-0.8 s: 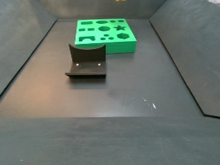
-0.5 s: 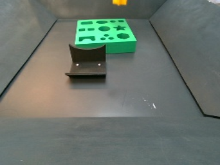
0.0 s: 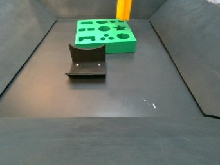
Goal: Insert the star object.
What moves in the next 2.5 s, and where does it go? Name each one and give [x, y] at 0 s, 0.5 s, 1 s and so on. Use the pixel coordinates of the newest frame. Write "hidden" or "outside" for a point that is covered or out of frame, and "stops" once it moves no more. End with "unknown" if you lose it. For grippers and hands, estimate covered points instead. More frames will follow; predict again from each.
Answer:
yellow star peg: [124, 10] [123, 11] [122, 13] [122, 14] stops

